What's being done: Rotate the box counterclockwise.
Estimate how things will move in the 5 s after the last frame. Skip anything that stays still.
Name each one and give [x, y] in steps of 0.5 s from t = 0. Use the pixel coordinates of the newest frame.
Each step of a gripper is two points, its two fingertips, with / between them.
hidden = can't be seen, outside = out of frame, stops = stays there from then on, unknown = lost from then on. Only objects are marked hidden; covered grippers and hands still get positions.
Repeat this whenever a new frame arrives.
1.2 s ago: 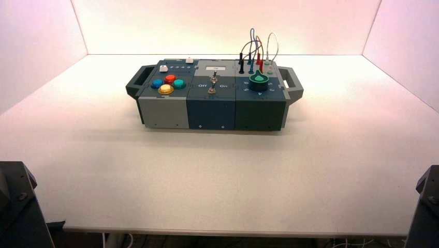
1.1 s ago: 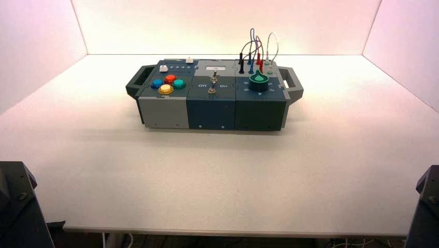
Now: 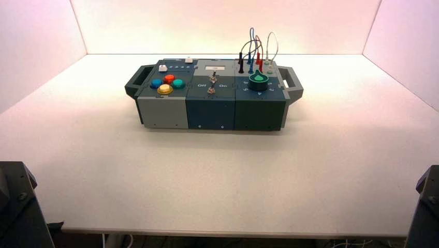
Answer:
control box with buttons and wires: [214, 92] [214, 92] [214, 92] [214, 92] [214, 92] [214, 92] [213, 92] [209, 94] [205, 95] [202, 95] [198, 96]
robot's left gripper: outside [133, 22]/[134, 22] [144, 36]/[144, 36] [148, 41]/[148, 41] [148, 50]/[148, 50] [149, 61]/[149, 61] [149, 63]/[149, 63] [145, 67]/[145, 67] [137, 69]/[137, 69] [132, 76]/[132, 76] [125, 85]/[125, 85]
robot's right gripper: outside [358, 38]/[358, 38] [332, 72]/[332, 72] [325, 87]/[325, 87] [311, 94]/[311, 94] [298, 98]/[298, 98] [294, 95]/[294, 95] [290, 91]/[290, 91] [286, 84]/[286, 84] [279, 74]/[279, 74] [272, 68]/[272, 68]

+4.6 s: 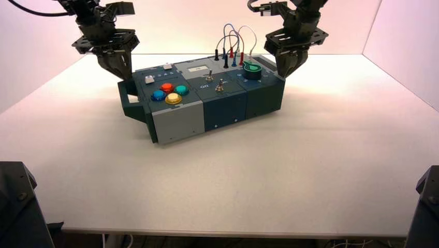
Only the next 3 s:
robot's left gripper: [131, 77]/[131, 77] [124, 87]/[124, 87] [124, 86]/[124, 86] [128, 72]/[129, 72] [124, 50]/[124, 50] [111, 15]/[111, 15] [104, 11]/[104, 11]
robot's right gripper: [278, 73]/[278, 73] [271, 67]/[271, 67] [275, 61]/[275, 61] [286, 48]/[286, 48] [294, 40]/[294, 40] [303, 16]/[303, 15] outside

